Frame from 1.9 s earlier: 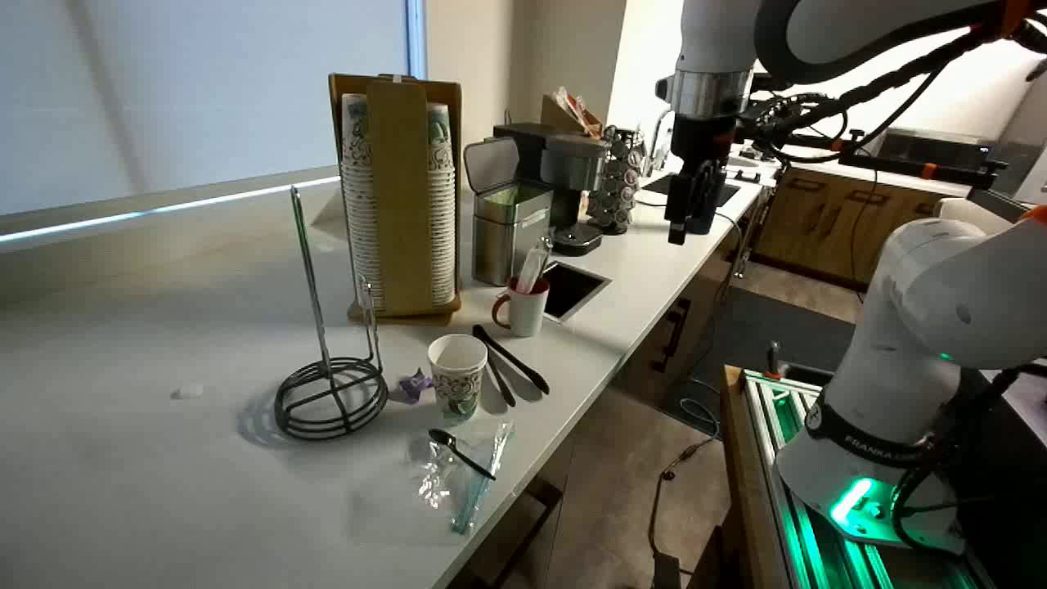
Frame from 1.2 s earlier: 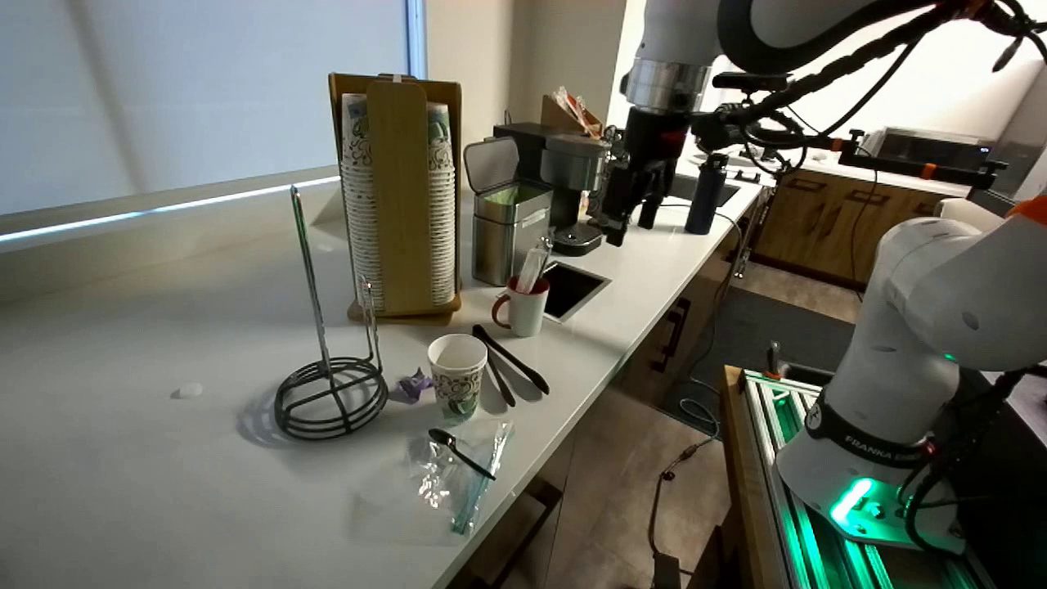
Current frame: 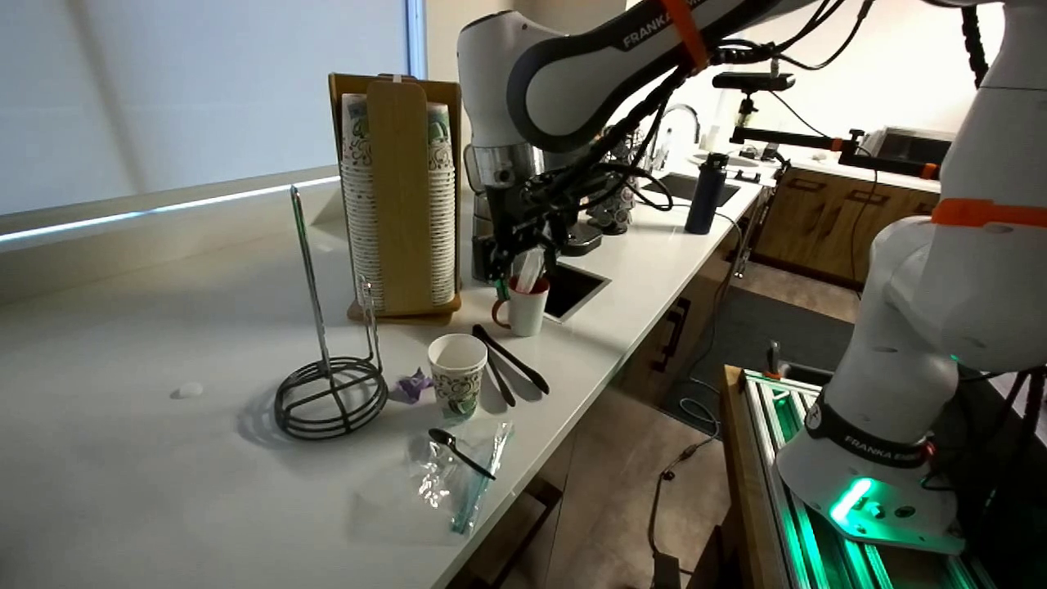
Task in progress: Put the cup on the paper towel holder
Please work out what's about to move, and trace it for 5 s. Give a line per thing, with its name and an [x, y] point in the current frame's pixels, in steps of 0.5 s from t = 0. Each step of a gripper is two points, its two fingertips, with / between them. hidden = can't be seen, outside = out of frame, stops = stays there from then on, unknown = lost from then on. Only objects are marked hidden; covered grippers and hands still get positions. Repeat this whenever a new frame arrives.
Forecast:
patterned paper cup: [458, 375] [458, 375] [458, 375] [458, 375] [453, 376] [476, 356] [498, 281] [508, 235] [497, 198] hidden hidden
gripper: [549, 274]/[506, 297] [512, 319]/[476, 338] [504, 344]/[473, 364] [513, 345]/[476, 360] [484, 361]/[467, 370] [502, 337]/[499, 339] [524, 267]/[521, 269] [539, 224]/[535, 225] [531, 211]/[527, 212] [484, 48]/[480, 48] [454, 25]/[450, 26]

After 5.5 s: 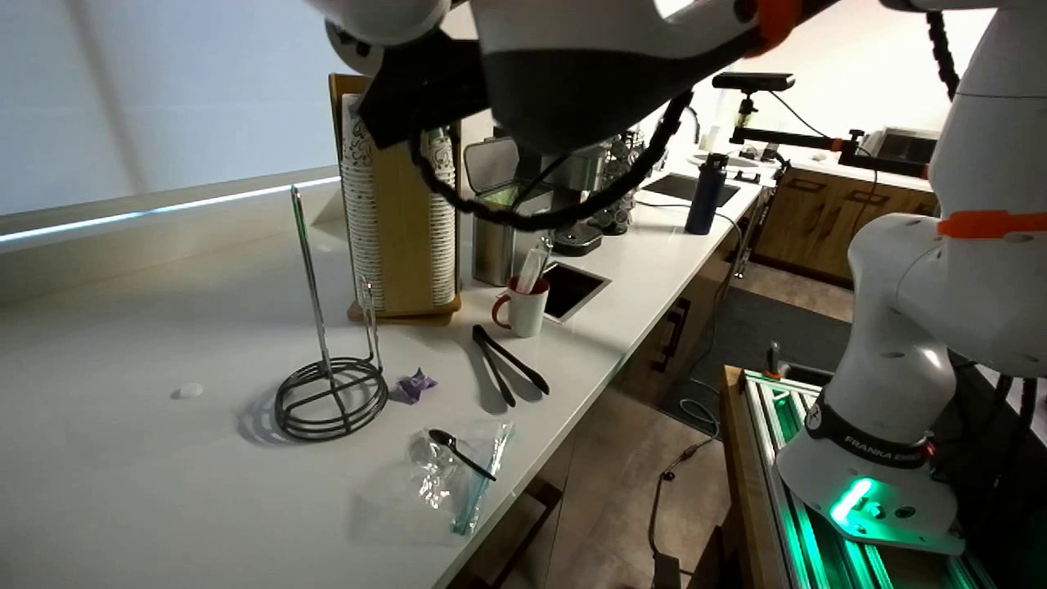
patterned paper cup: hidden hidden hidden hidden [298, 126] [303, 135] [302, 132] [292, 126] [281, 125] [270, 123] [276, 132]
gripper: [407, 13]/[403, 14] [347, 98]/[343, 101] [339, 70]/[336, 73] [319, 96]/[317, 100] [294, 105]/[292, 109] [299, 127]/[298, 131] [298, 125]/[298, 130] [274, 117]/[276, 121] [249, 97]/[252, 101] [244, 120]/[248, 124] [248, 126]/[252, 129]

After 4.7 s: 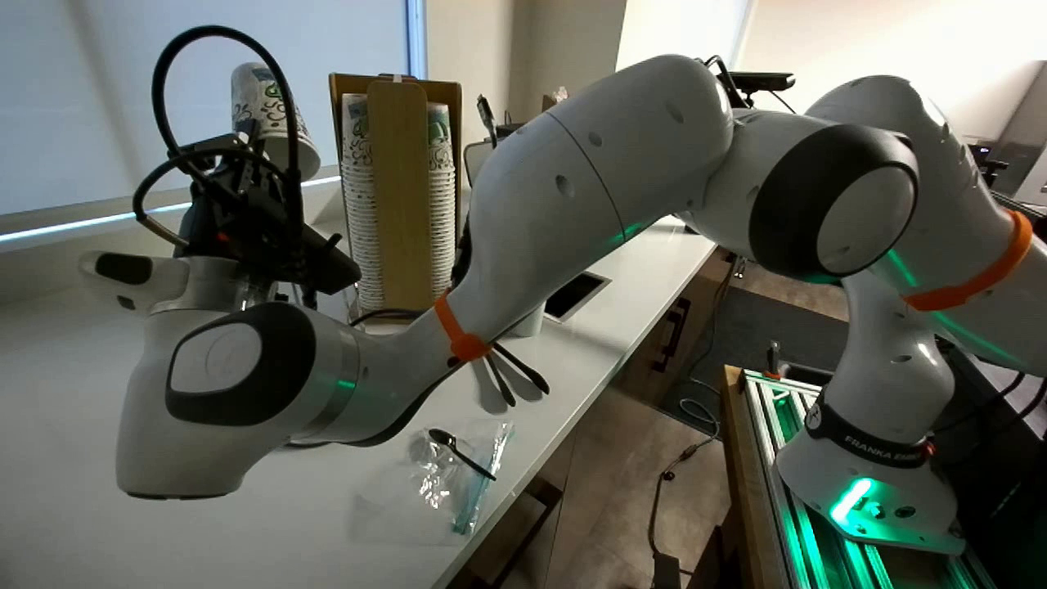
patterned paper cup: [272, 123] [278, 141] [286, 168] [291, 178] [294, 196] [299, 211] [309, 217] [312, 220] [287, 228] [202, 260] [109, 285]
wire paper towel holder: [324, 340] [318, 342] [306, 344] [303, 345] [303, 345] [303, 345] [303, 345] [303, 345] [293, 348] [262, 356] [219, 358]
gripper: [245, 119]/[249, 123] [247, 139]/[251, 143] [252, 173]/[257, 175] [254, 180]/[259, 182] [257, 203]/[267, 206] [232, 198]/[290, 211] [218, 213]/[303, 231] [235, 202]/[314, 229] [227, 207]/[307, 233] [146, 305]/[237, 315] [111, 338]/[202, 348]

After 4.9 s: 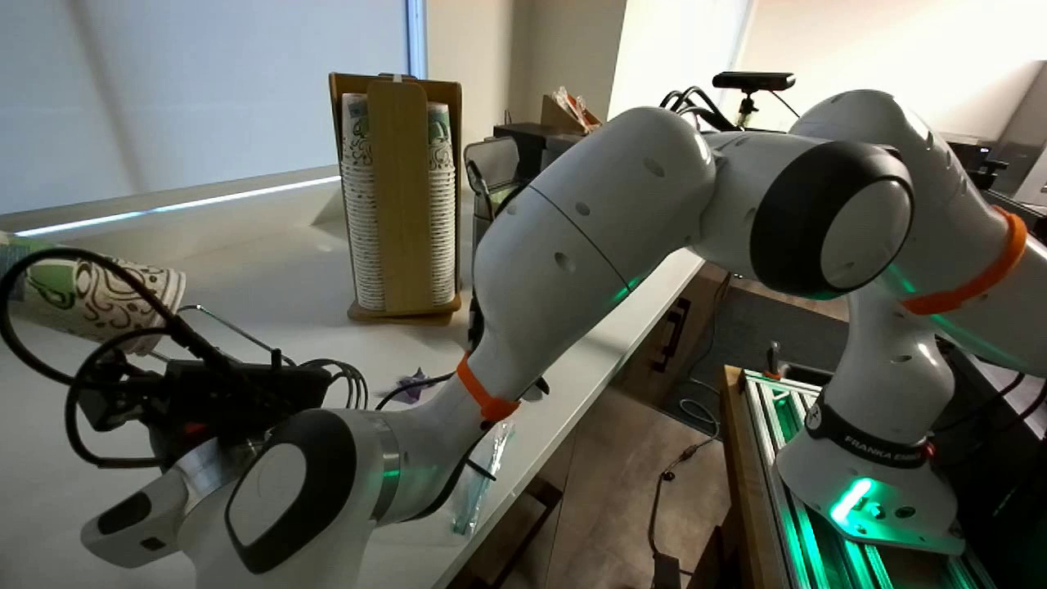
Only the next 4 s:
patterned paper cup: [93, 299] [152, 246] [218, 213] [247, 228] [274, 243] [277, 250] stops
wire paper towel holder: [216, 363] [228, 345] [259, 334] [278, 349] [295, 363] [303, 372] stops
gripper: [105, 346]/[200, 353] [154, 302]/[223, 320] [201, 274]/[249, 300] [186, 299]/[238, 328] [221, 334]/[279, 347] [232, 369]/[294, 368] [226, 408]/[293, 387] [125, 418]/[221, 381] [206, 223]/[275, 233]

